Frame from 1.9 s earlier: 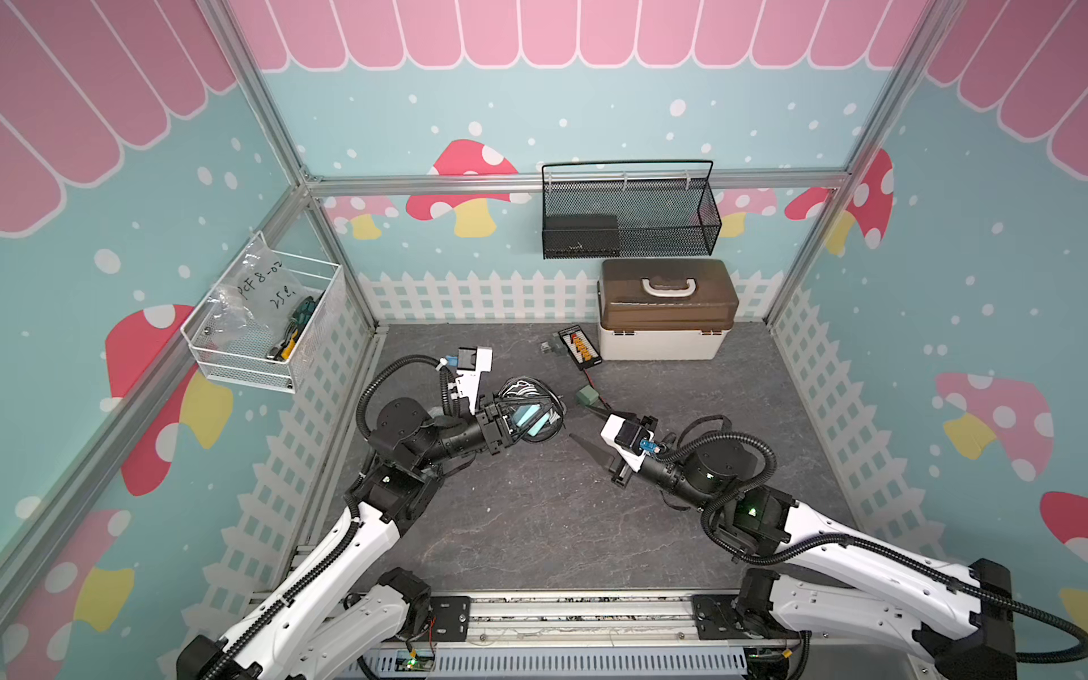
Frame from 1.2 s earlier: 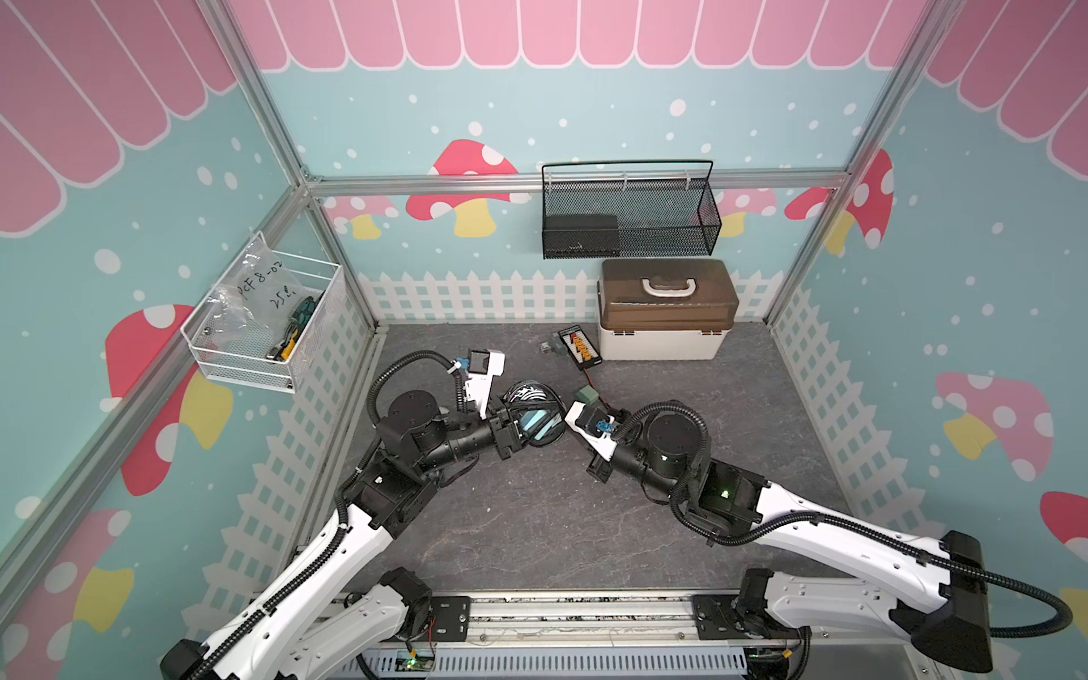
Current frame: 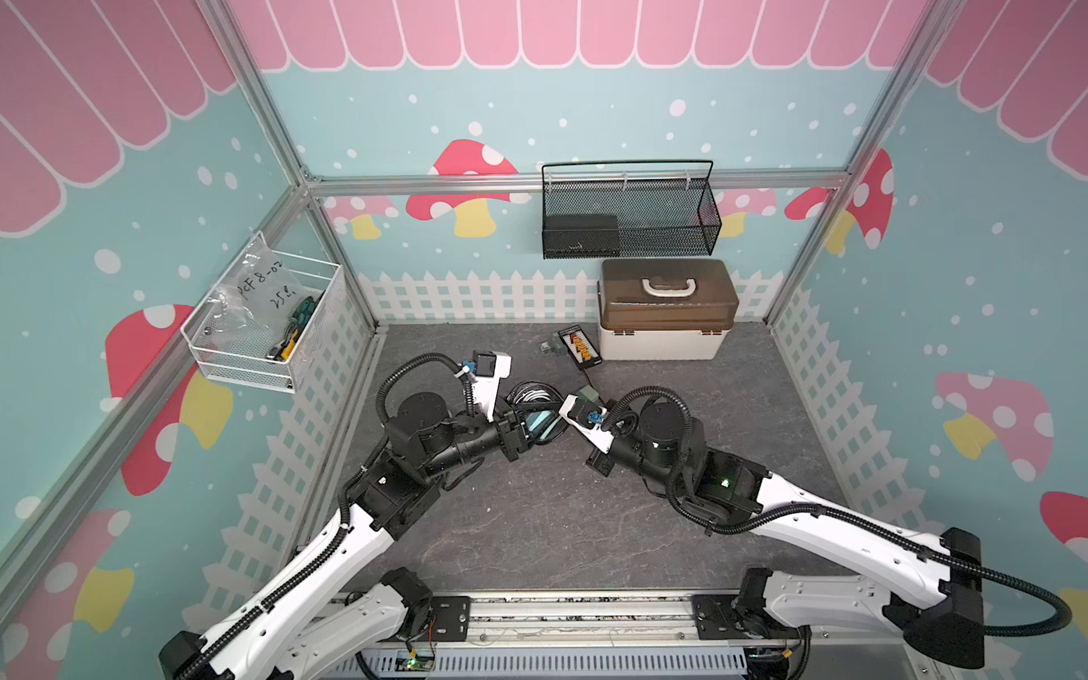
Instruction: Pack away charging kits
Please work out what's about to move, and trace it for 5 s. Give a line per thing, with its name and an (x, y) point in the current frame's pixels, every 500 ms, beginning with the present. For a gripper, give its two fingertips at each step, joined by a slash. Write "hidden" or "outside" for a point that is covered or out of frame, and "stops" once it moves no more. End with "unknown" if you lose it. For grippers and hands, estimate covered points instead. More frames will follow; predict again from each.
round black-rimmed clear case with teal charger: (536, 413) (539, 415) (547, 413) (563, 416) (579, 419) (588, 410) (593, 369) (581, 359) (550, 375) (519, 391) (500, 401)
robot's left gripper: (553, 402)/(561, 408) (558, 404)/(566, 411) (565, 405)/(573, 411) (572, 407)/(580, 413) (585, 417)/(592, 425) (596, 417)/(609, 430) (590, 392)/(603, 409) (598, 378)/(597, 397) (533, 364)/(525, 394) (480, 364)/(493, 355) (484, 380)/(514, 367)
robot's right gripper: (564, 414)/(565, 413) (570, 408)/(571, 407) (577, 407)/(577, 406) (582, 391)/(583, 389) (591, 407)/(591, 406) (600, 382)/(601, 381) (613, 365)/(614, 364) (590, 353)/(591, 353) (538, 325)/(539, 324) (569, 345)/(581, 338) (606, 384)/(642, 375)

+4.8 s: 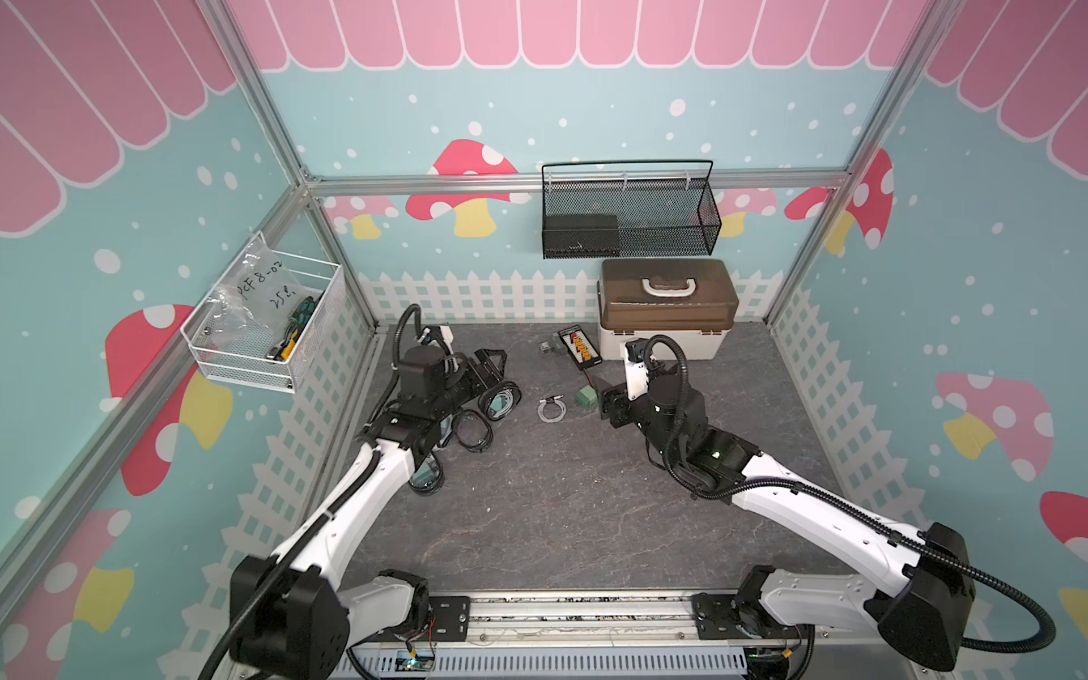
round black-rimmed clear case with teal charger: (500, 401) (500, 401) (500, 401) (500, 401) hidden hidden (557, 391) (571, 442) (574, 469) (574, 462) (573, 454)
robot's left gripper: (476, 370)/(504, 354) (488, 381)/(519, 373) (490, 384)/(518, 378) (497, 398)/(525, 394) (500, 398)/(526, 396) (511, 403)/(519, 403) (565, 379)/(571, 381) (584, 432)/(584, 441) (580, 467)/(578, 479) (588, 460)/(589, 473) (586, 441)/(588, 454)
robot's right gripper: (593, 378)/(627, 367) (603, 388)/(644, 380) (593, 395)/(632, 384) (588, 395)/(625, 384) (587, 396)/(624, 386) (588, 397)/(624, 387) (606, 410)/(635, 395) (620, 440)/(639, 416) (602, 468)/(619, 435) (588, 490)/(603, 436) (583, 444)/(586, 431)

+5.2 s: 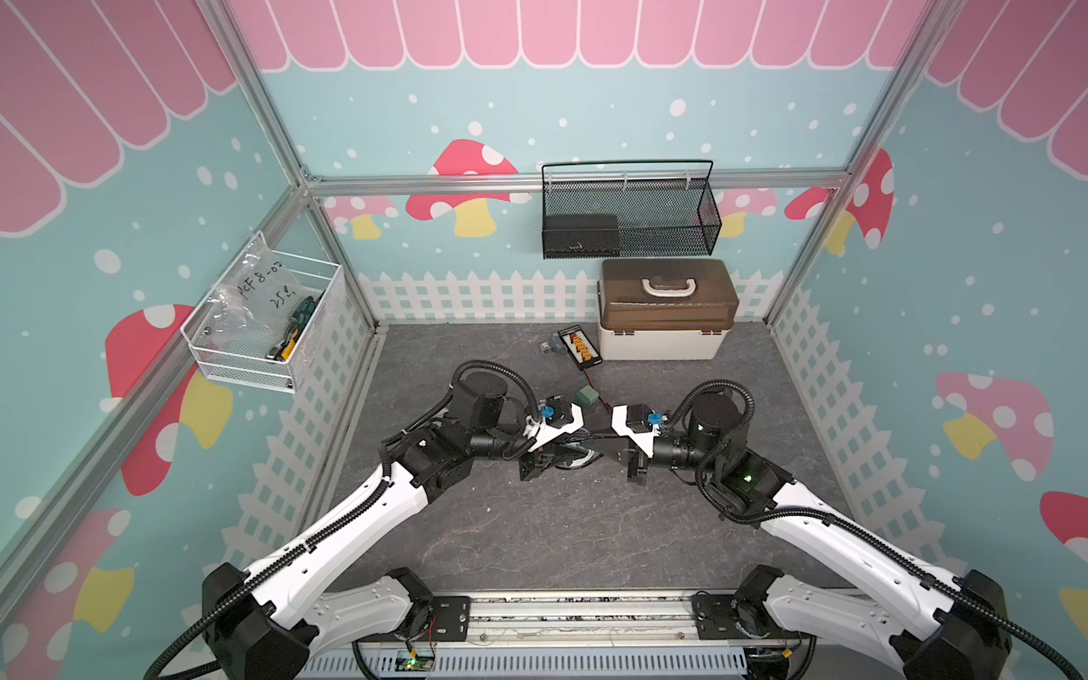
round black-rimmed clear case with teal charger: (573, 450) (579, 425) (583, 390) (581, 375) (584, 378) (587, 381) (583, 381) (581, 386) (581, 387) stops
robot's left gripper: (582, 439)/(584, 453) (562, 394)/(573, 433) (570, 365)/(578, 406) (580, 359)/(588, 397) (584, 367)/(589, 383) (586, 367)/(596, 380) (582, 369)/(594, 381) (582, 373)/(594, 385) (584, 375)/(595, 389) (583, 376)/(593, 390) (570, 379)/(582, 393)
robot's right gripper: (582, 440)/(582, 439) (593, 415)/(593, 413) (607, 380)/(607, 379) (593, 368)/(594, 367) (591, 375)/(600, 360) (606, 374)/(631, 349) (589, 381)/(612, 360) (596, 374)/(614, 358) (594, 370)/(595, 369) (601, 368)/(602, 367) (602, 367)/(603, 366)

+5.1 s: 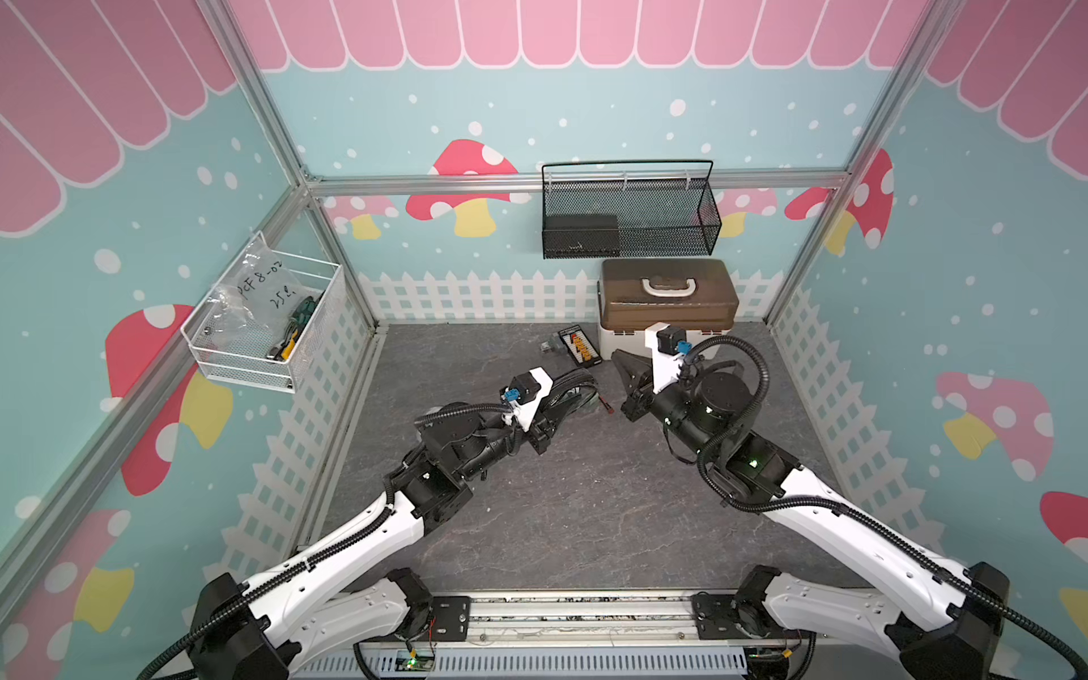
round black-rimmed clear case with teal charger: (573, 393) (559, 375) (552, 375) (552, 373) (550, 367) (550, 366) (552, 368) (555, 372) (555, 372) (548, 363) (535, 350)
robot's left gripper: (567, 380)/(579, 394) (566, 367)/(577, 383) (562, 368)/(571, 386) (563, 358)/(570, 376) (563, 351)/(571, 370) (564, 349)/(571, 368) (565, 351)/(572, 370) (566, 358)/(573, 376) (566, 359)/(572, 377) (552, 352)/(559, 370) (514, 333)/(528, 341)
robot's right gripper: (612, 356)/(613, 355) (615, 356)/(623, 354) (594, 363)/(610, 350) (587, 366)/(600, 353) (579, 366)/(590, 357) (576, 363)/(583, 356) (578, 363)/(584, 358) (584, 366)/(589, 363) (594, 361)/(595, 360) (599, 359)/(600, 359) (643, 349)/(663, 348)

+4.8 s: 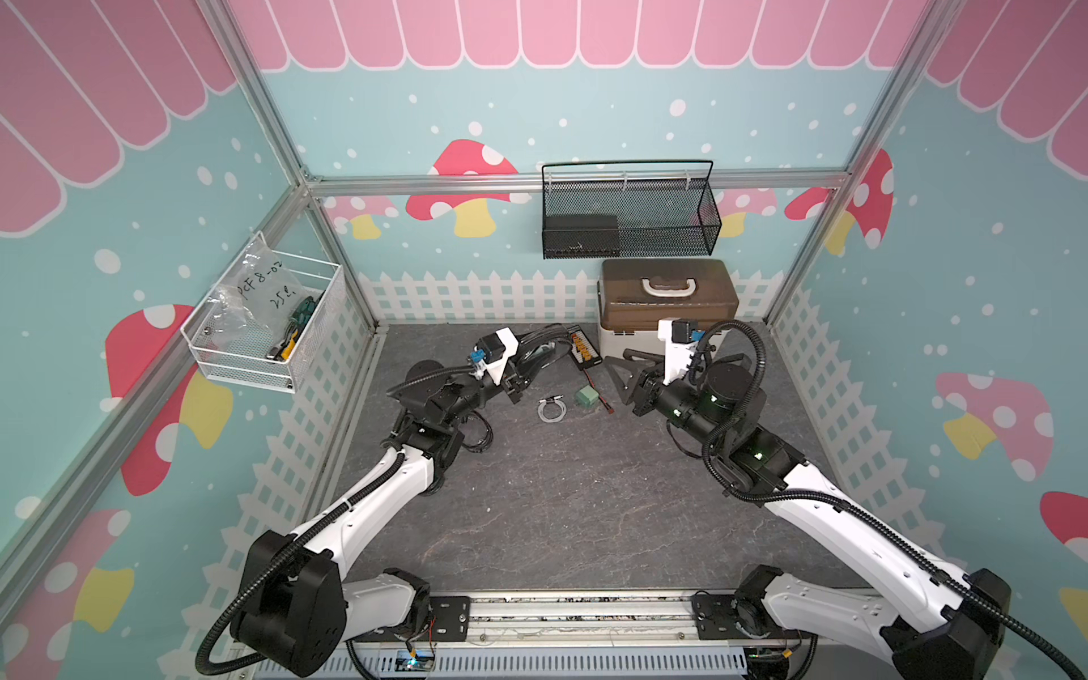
round black-rimmed clear case with teal charger: (539, 352) (529, 347) hidden (503, 420) (498, 422) (496, 423) (507, 411) (517, 401) stops
robot's left gripper: (542, 335)/(553, 349) (505, 343)/(518, 348) (517, 364)/(527, 370) (497, 351)/(535, 363) (461, 370)/(496, 361) (385, 448)/(422, 417) (410, 457)/(443, 430) (453, 425)/(488, 410) (458, 423)/(485, 416) (472, 425)/(475, 424) (471, 419)/(472, 419)
robot's right gripper: (607, 358)/(623, 353) (644, 374)/(669, 378) (644, 375)/(674, 380) (649, 373)/(687, 385) (611, 376)/(644, 378) (473, 429)/(506, 406) (500, 402)/(521, 394) (539, 385)/(568, 380) (560, 389)/(589, 387) (559, 389)/(587, 387) (547, 404)/(566, 403)

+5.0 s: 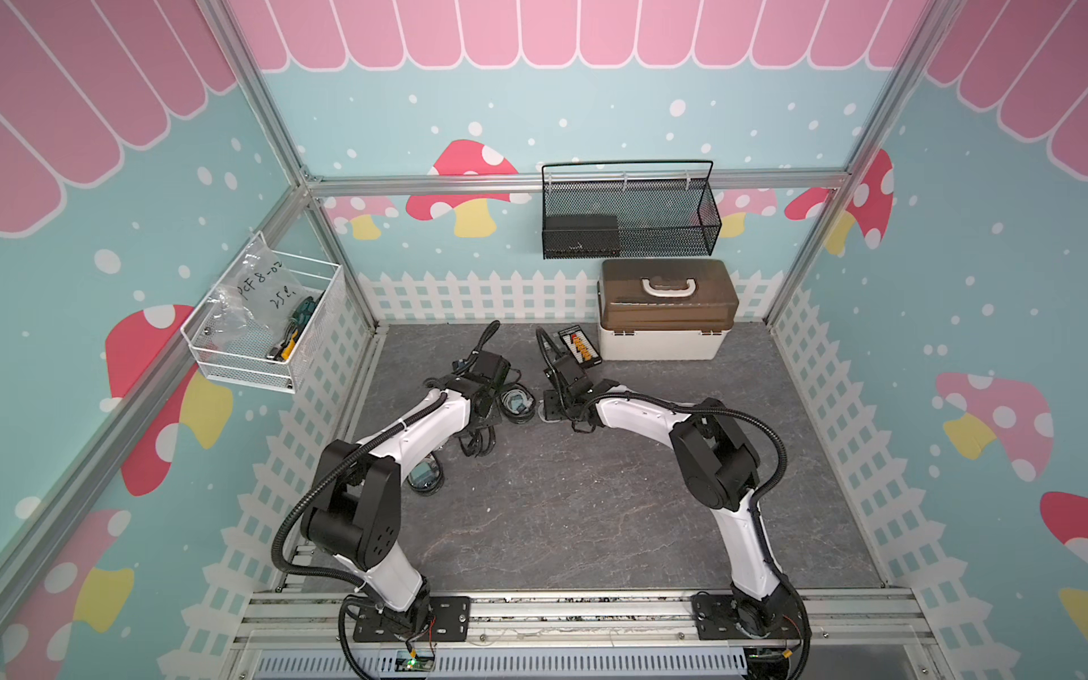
coiled black cable: (476, 439) (482, 440) (506, 442) (539, 450) (542, 451) (549, 457) (556, 457) (554, 461) (544, 450) stops
coiled white cable: (551, 408) (552, 411) (569, 433) (565, 450) (561, 454) (561, 456) hidden hidden (549, 444) stops
robot's left gripper: (471, 419)/(472, 419) (474, 420)/(475, 420) (498, 421)/(498, 421) (548, 433)/(548, 433) (549, 428)/(549, 428) (560, 438)/(560, 438) (565, 443)/(566, 443) (556, 442)/(556, 442) (541, 429)/(541, 429) stops
robot's right gripper: (547, 404)/(566, 403) (560, 409)/(565, 408) (585, 432)/(586, 431) (568, 437)/(569, 437) (568, 440)/(568, 439) (567, 445)/(568, 445) (566, 446)/(567, 445) (559, 442)/(580, 431) (557, 382)/(588, 379) (577, 396)/(608, 392) (565, 414)/(597, 407)

